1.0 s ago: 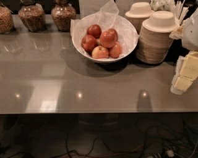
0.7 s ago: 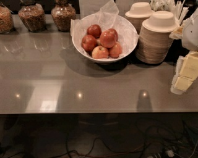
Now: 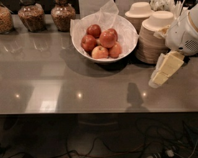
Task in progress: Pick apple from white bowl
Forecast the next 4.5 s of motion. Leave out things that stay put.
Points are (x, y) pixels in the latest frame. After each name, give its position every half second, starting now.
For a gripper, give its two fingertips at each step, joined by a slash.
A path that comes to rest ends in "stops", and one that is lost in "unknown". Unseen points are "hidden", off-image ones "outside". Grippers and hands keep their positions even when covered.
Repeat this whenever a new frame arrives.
robot gripper: (153, 85)/(155, 35) (135, 73)/(145, 25) (121, 63)/(136, 19) (115, 57)/(127, 22) (109, 46)/(117, 26) (105, 46)/(112, 27) (101, 48)/(108, 28) (101, 48)/(105, 32) (101, 47)/(104, 35) (105, 48)/(108, 34)

